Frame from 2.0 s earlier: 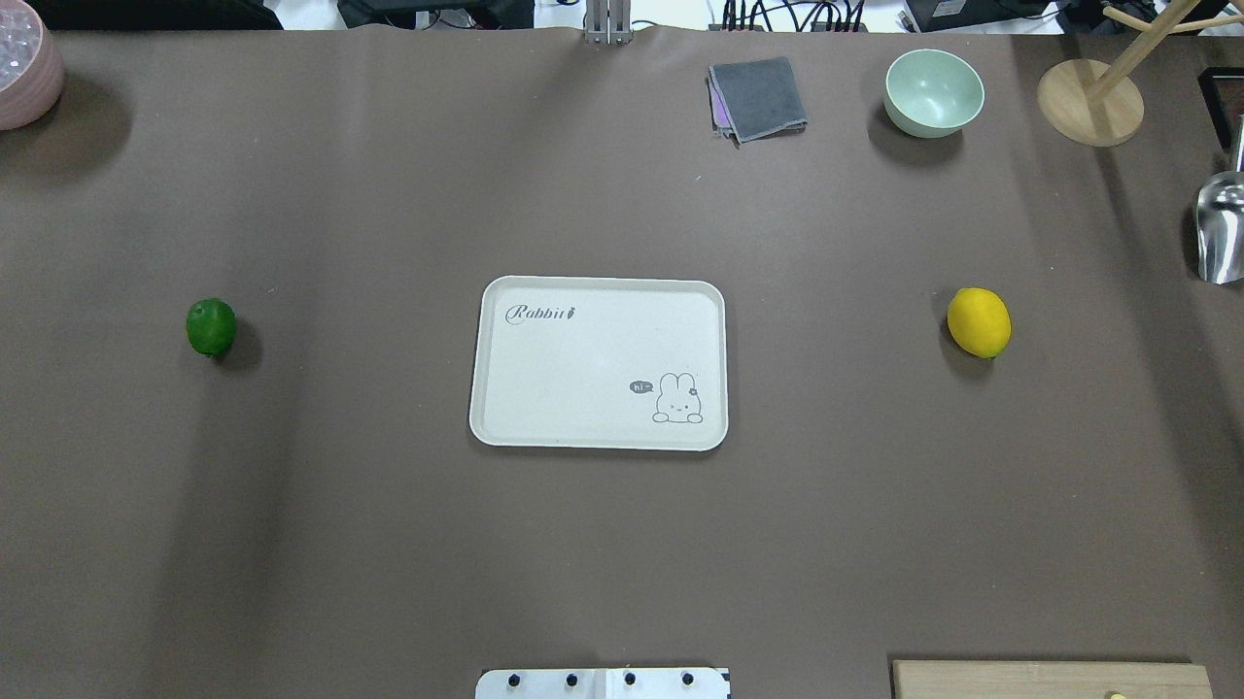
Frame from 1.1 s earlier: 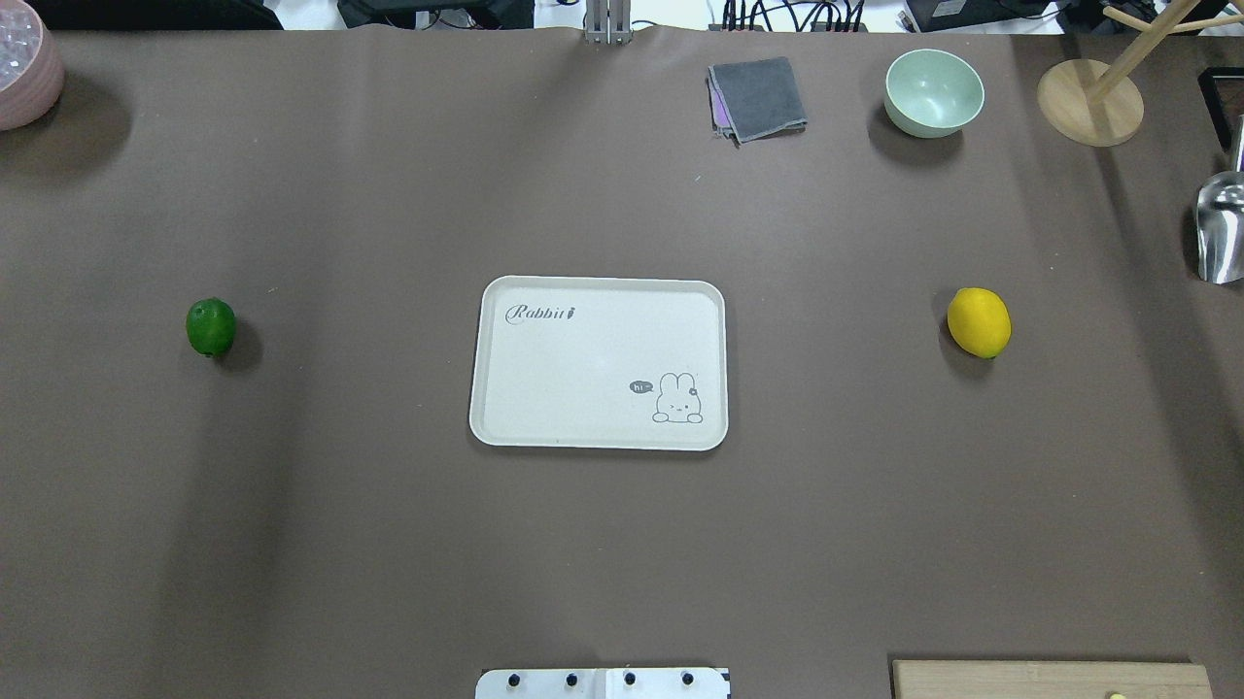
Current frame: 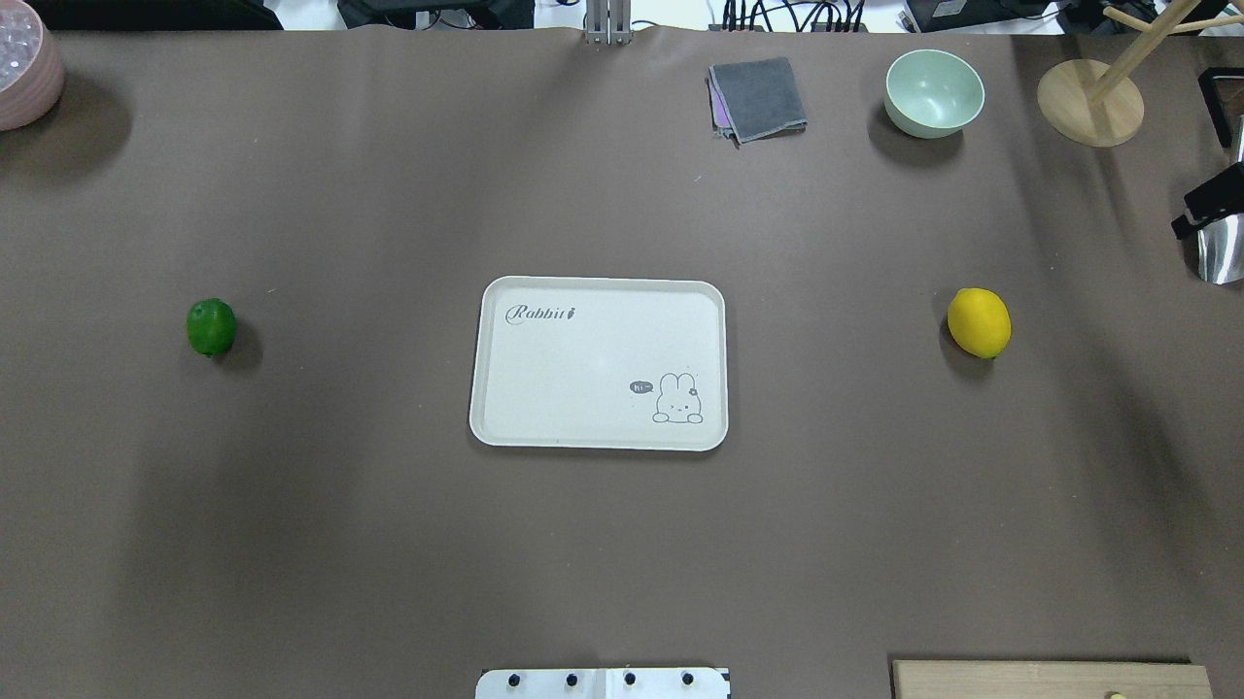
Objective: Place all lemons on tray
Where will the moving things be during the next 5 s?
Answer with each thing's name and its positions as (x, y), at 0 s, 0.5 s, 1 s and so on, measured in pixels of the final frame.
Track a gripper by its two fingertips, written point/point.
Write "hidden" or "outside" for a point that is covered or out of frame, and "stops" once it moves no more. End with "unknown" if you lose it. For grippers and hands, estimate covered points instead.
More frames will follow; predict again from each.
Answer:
green lemon: (212, 326) (212, 326) (212, 326) (212, 326) (212, 326) (212, 326) (211, 326) (202, 328) (208, 317) (201, 289) (196, 261)
yellow lemon: (978, 322) (978, 322) (978, 322) (978, 322) (978, 322) (978, 322) (978, 321) (948, 299) (860, 263) (771, 243) (716, 246)
robot's left gripper: outside outside/(72, 283) (91, 308)/(177, 300) (120, 313)/(201, 310) (136, 318)/(213, 316) (157, 331)/(231, 327) (166, 333)/(234, 331) (187, 337)/(226, 336) (201, 331)/(236, 330) (180, 305)/(218, 303) (186, 260)/(229, 257)
robot's right gripper: (1182, 232)/outside (1074, 239)/(1143, 230) (1003, 269)/(1068, 256) (966, 296)/(1028, 281) (951, 315)/(1011, 298) (948, 330)/(1006, 312) (956, 338)/(996, 326) (919, 311)/(957, 297) (836, 279)/(865, 256) (747, 260)/(766, 231) (694, 279)/(710, 248)

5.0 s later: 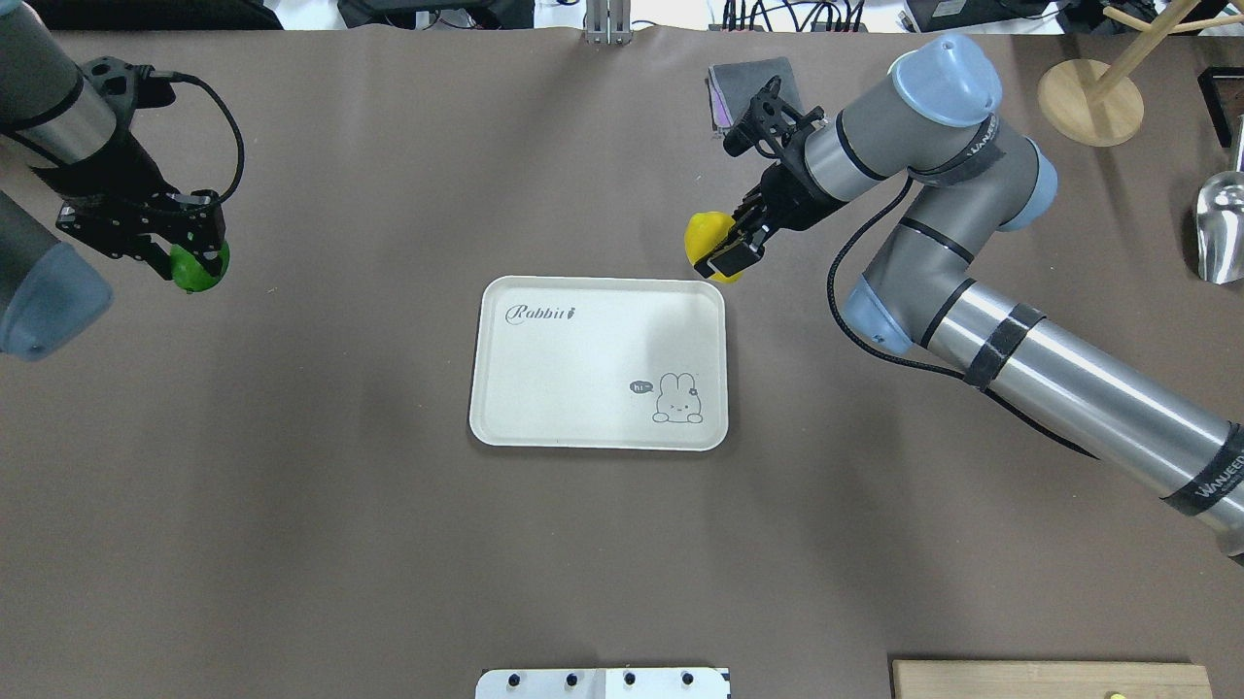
green lemon: (196, 260) (249, 214) (336, 221) (424, 255) (488, 297) (510, 322) (522, 345) stops
yellow lemon: (715, 247) (681, 301) (647, 313) stops
robot's left gripper: (188, 257)/(231, 254) (228, 224)/(274, 219) (322, 238)/(368, 228) (416, 275)/(458, 264) (476, 313)/(513, 302) (503, 344)/(537, 332) (510, 359)/(543, 348) (494, 361)/(562, 338) (389, 320)/(464, 302) (198, 283)/(278, 274) outside/(62, 297)
robot's right gripper: (692, 282)/(708, 251) (674, 327)/(689, 295) (674, 338)/(694, 295) (703, 292)/(727, 250) (777, 267)/(808, 232) (865, 308)/(905, 274) (974, 312)/(1020, 284) (1098, 247)/(1160, 237) (1197, 211)/outside outside outside

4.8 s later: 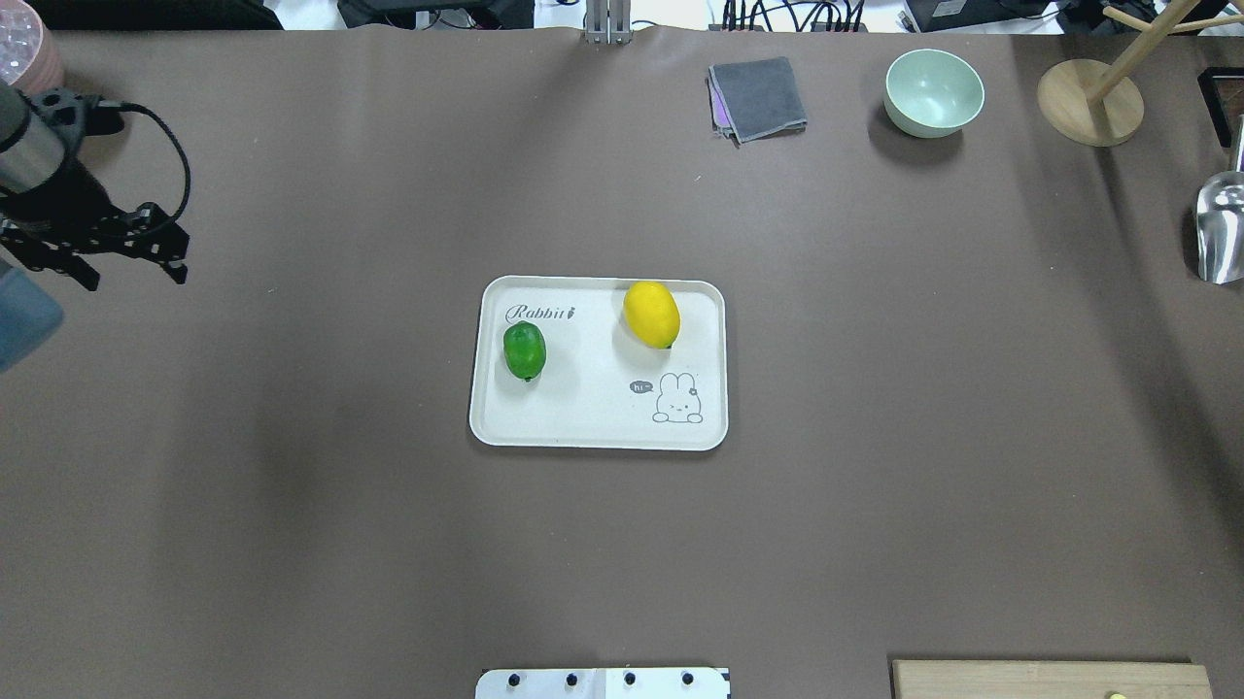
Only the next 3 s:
robot's left gripper: (99, 284)/(180, 279) outside outside outside outside stops

